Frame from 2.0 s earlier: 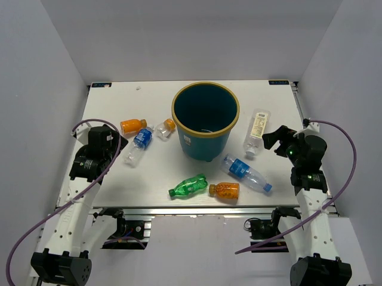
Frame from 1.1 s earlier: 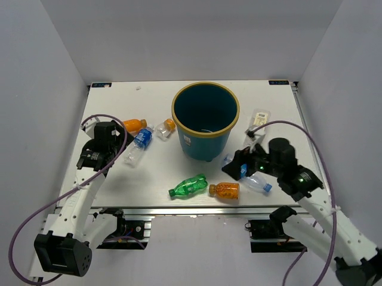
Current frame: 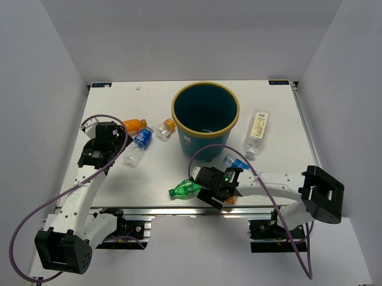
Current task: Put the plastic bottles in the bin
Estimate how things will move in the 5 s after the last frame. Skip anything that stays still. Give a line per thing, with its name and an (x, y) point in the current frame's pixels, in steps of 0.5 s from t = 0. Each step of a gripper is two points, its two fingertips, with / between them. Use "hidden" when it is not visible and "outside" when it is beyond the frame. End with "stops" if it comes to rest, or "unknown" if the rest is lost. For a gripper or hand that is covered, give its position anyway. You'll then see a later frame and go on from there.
orange bottle with patterned label: (223, 194) (217, 194) (198, 131) (204, 123) (204, 130) hidden hidden hidden hidden hidden (208, 131)
green bottle: (189, 186) (189, 186) (189, 186) (189, 186) (189, 186) (189, 186) (193, 185) (209, 181) (218, 149) (204, 97) (195, 127)
robot's left gripper: (112, 152)/(127, 138) (110, 153)/(124, 139) (111, 154)/(126, 140) (115, 157)/(130, 143) (131, 156)/(147, 146) (168, 175)/(185, 175) (181, 185)/(199, 192) (196, 182)/(209, 190) (211, 146)/(228, 153) (187, 99)/(206, 100) (179, 98)/(202, 98)
robot's right gripper: (217, 202)/(225, 184) (210, 200)/(216, 185) (186, 144)/(199, 130) (194, 107)/(214, 99) (213, 96)/(235, 91) (269, 110)/(289, 117) (263, 123)/(282, 128) (254, 139)/(272, 142) (247, 145)/(264, 146) (232, 158)/(248, 154) (233, 165)/(250, 160)

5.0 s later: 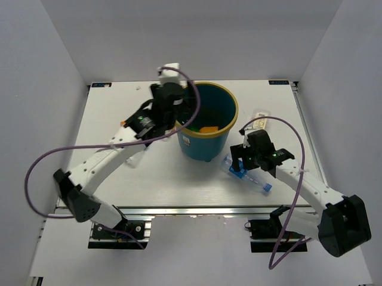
blue-label bottle with blue cap: (245, 173) (245, 174) (244, 173) (250, 143) (238, 77) (196, 118) (195, 128) stops
blue-label bottle with white cap: (138, 145) (138, 145) (138, 145) (138, 145) (138, 145) (138, 145) (138, 145) (139, 145) (144, 117) (155, 70) (200, 114)
orange juice bottle: (133, 126) (133, 126) (133, 126) (133, 126) (133, 126) (133, 126) (133, 126) (131, 125) (124, 125) (113, 126) (103, 124)
robot's left gripper: (170, 98)/(192, 96) (117, 129)/(136, 117) (118, 147)/(136, 134) (118, 147)/(136, 134) (120, 148)/(137, 136) (125, 142)/(143, 132) (128, 138)/(147, 135) (130, 146)/(148, 145) (128, 133)/(140, 131) (159, 76)/(173, 75) (183, 94)/(205, 95)
robot's right gripper: (233, 166)/(250, 161) (233, 171)/(250, 166) (236, 172)/(245, 169) (247, 137)/(258, 136) (222, 70)/(232, 66) (189, 100)/(205, 89) (227, 101)/(248, 97) (243, 117)/(264, 118) (247, 120)/(268, 122) (270, 132)/(289, 140) (272, 135)/(289, 144)

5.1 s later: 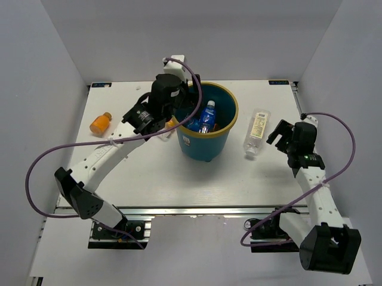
blue-label bottle with white cap: (207, 120) (207, 120) (207, 120) (207, 120) (209, 120) (216, 119) stops
clear bottle with cream label: (257, 132) (257, 132) (258, 121) (259, 105) (230, 86) (199, 112) (189, 118) stops
small clear bottle with yellow cap: (168, 127) (168, 127) (168, 127) (168, 127) (168, 127) (168, 127) (168, 127) (168, 127) (161, 111) (167, 84) (209, 96)
orange juice bottle: (101, 123) hidden (87, 112) (87, 107) (87, 107) (88, 112) (92, 118) (95, 121) (97, 122) hidden (107, 124)
robot's left gripper: (180, 90)/(202, 91) (109, 111)/(126, 98) (103, 144)/(117, 129) (102, 143)/(116, 128) (106, 144)/(120, 129) (109, 141)/(124, 128) (153, 124)/(169, 121) (161, 123)/(175, 126) (158, 130)/(168, 131) (148, 79)/(161, 80) (197, 101)/(215, 109)
robot's right gripper: (270, 136)/(288, 144) (259, 124)/(275, 132) (251, 122)/(267, 127) (254, 115)/(268, 119) (214, 78)/(229, 67) (195, 97)/(211, 85) (249, 76)/(272, 76) (260, 103)/(280, 106) (260, 120)/(279, 125) (260, 133)/(278, 139) (262, 133)/(280, 139)

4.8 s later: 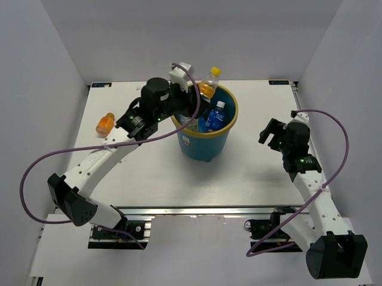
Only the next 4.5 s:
small clear bottle with yellow cap: (207, 90) (208, 106) (207, 120) (207, 123) stops
orange juice bottle: (106, 124) (111, 124) (117, 124) (120, 125) (121, 125) (156, 102) (206, 87) (218, 111) (222, 120) (222, 120)
robot's left gripper: (197, 98)/(209, 103) (187, 98)/(207, 105) (100, 97)/(118, 87) (112, 128)/(126, 119) (119, 129)/(128, 123) (149, 89)/(161, 85) (209, 102)/(225, 105) (200, 95)/(223, 98) (109, 108)/(128, 96) unknown

